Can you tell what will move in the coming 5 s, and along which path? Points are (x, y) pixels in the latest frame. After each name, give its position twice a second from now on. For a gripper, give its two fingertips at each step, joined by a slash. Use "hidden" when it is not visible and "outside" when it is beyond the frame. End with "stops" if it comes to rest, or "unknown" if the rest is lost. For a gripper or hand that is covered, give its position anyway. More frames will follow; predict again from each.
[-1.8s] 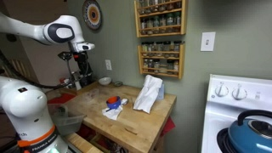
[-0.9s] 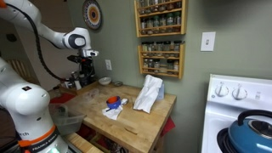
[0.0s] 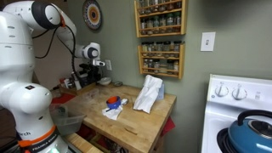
clear plastic cup: (95, 92) (95, 92) (95, 92) (95, 92) (95, 92) (95, 92) (95, 92) (101, 89) (104, 86) (105, 87) (107, 88)
gripper: (97, 85)/(91, 83) (98, 85)/(92, 83) (99, 89)/(93, 87) (100, 92)/(93, 90) (99, 93)/(93, 91) (99, 94)/(93, 92) (99, 94)/(94, 93) (105, 89)/(100, 87) (108, 86)/(102, 84) (109, 87)/(103, 85) (113, 89)/(106, 88)

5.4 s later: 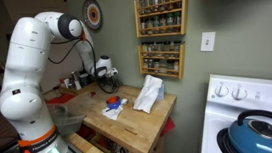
gripper: (113, 89)/(106, 87) (114, 91)/(106, 90) (115, 92)/(106, 90) (114, 93)/(105, 91) (115, 93)/(106, 92) (116, 91)/(107, 89) (115, 90)/(107, 87) (117, 91)/(110, 88) (121, 91)/(114, 88) (120, 91)/(115, 89) (113, 88)/(109, 85)

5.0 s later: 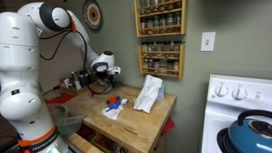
gripper: (113, 88)/(109, 85) (111, 91)/(107, 86) (115, 92)/(108, 86) (118, 92)/(111, 87) (119, 90)/(112, 86) (120, 85)/(112, 83) (119, 82)/(111, 82) (116, 82)/(107, 82) (112, 83)/(102, 85) (111, 85)/(102, 88) (110, 86)/(102, 89)

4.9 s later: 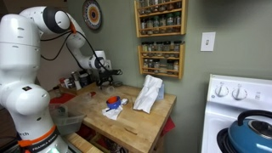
clear plastic cup: (110, 90) (110, 90) (109, 91) (108, 90) (108, 89) (107, 88) (106, 87) (105, 86) (107, 87) (109, 86) (111, 86)
gripper: (111, 86)/(102, 89) (110, 88)/(103, 91) (111, 89)/(104, 92) (112, 89)/(107, 91) (110, 87)/(105, 88) (109, 86)/(104, 86) (107, 85)/(101, 85) (107, 85)/(102, 85) (108, 83)/(103, 84) (111, 84)/(105, 85) (115, 83)/(107, 85)

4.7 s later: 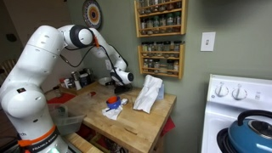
gripper: (114, 84)/(106, 85) (115, 81)/(107, 83) (115, 76)/(106, 79) (114, 76)/(105, 78) (113, 77)/(103, 79) (108, 86)/(98, 87) (100, 80)/(89, 79) (99, 80)/(88, 79) (94, 85)/(83, 84) (94, 90)/(84, 88) (96, 93)/(86, 92)

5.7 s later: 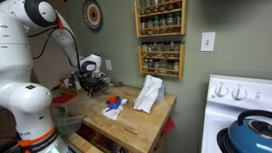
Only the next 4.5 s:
clear plastic cup: (88, 96) (93, 94) (101, 92) (104, 92) stops
gripper: (93, 96)/(89, 96) (97, 93)/(95, 93) (106, 88)/(105, 89) (108, 89)/(107, 89) (109, 90)/(108, 91) (110, 88)/(106, 92) (110, 86)/(102, 91) (108, 85)/(100, 87) (108, 85)/(101, 86) (112, 86)/(107, 85)

